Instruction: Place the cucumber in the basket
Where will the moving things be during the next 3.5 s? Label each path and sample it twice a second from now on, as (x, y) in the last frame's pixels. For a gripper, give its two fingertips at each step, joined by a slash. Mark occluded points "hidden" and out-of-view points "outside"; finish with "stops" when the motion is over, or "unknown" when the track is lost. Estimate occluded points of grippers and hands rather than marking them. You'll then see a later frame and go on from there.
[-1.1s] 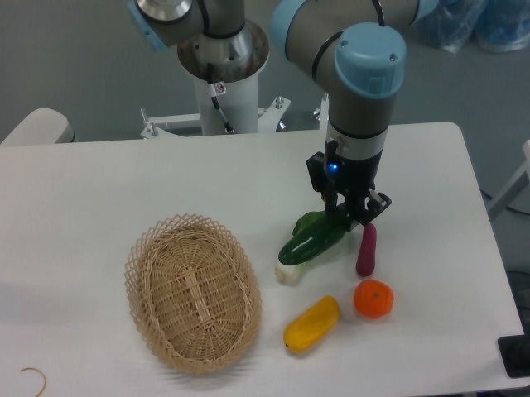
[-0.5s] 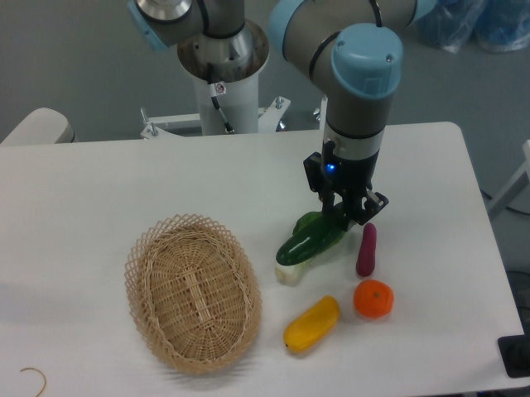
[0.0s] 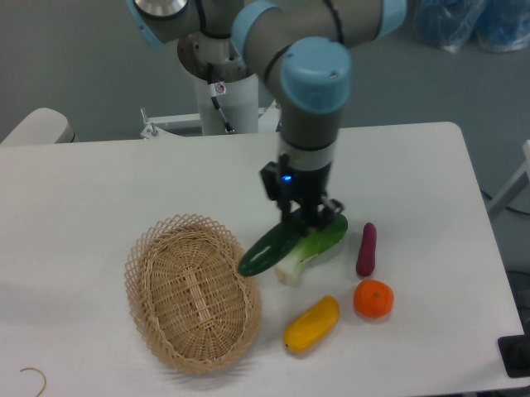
dark green cucumber: (271, 247) (214, 262) (189, 274) (180, 288) (178, 290) (180, 287) stops
gripper: (303, 231)/(289, 222) (234, 247)/(221, 238) (211, 250)/(196, 245) (202, 263)/(187, 260) (214, 266)/(172, 255) (251, 279)/(205, 267) (378, 247)/(330, 228) (444, 208)/(404, 179)

